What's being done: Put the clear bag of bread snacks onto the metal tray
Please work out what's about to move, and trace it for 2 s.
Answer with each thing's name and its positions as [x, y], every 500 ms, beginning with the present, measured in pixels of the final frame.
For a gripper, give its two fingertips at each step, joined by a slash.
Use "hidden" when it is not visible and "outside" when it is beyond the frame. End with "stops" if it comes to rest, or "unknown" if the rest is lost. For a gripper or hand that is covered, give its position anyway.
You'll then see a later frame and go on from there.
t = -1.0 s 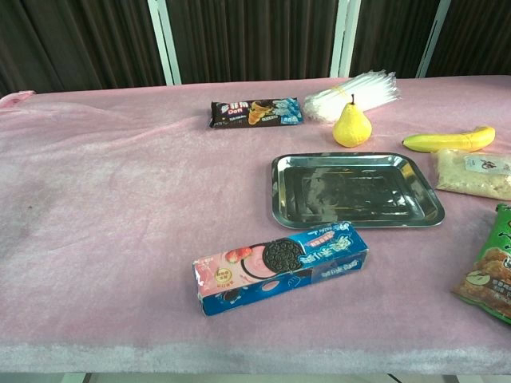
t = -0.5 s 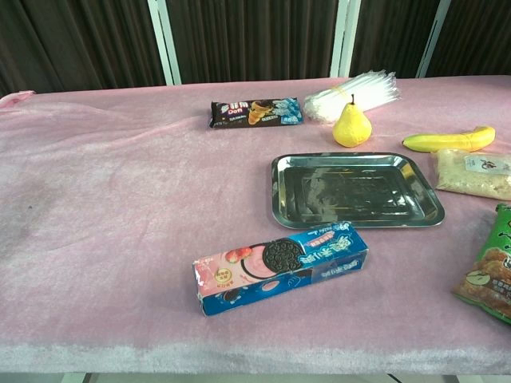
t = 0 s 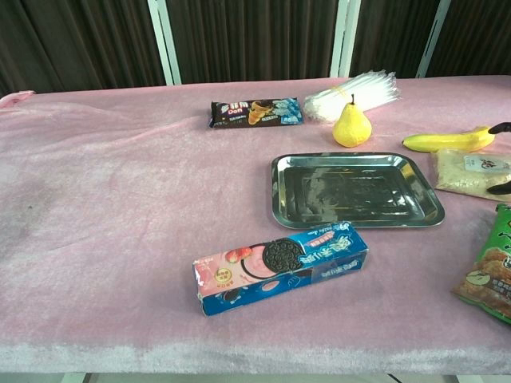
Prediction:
clear bag of bread snacks: [478, 174] [483, 164] [447, 97] [400, 178] [390, 194]
black robot gripper: [489, 131]/[488, 190] [480, 135]/[482, 150] [442, 55]/[442, 77] [416, 22]/[418, 105] outside

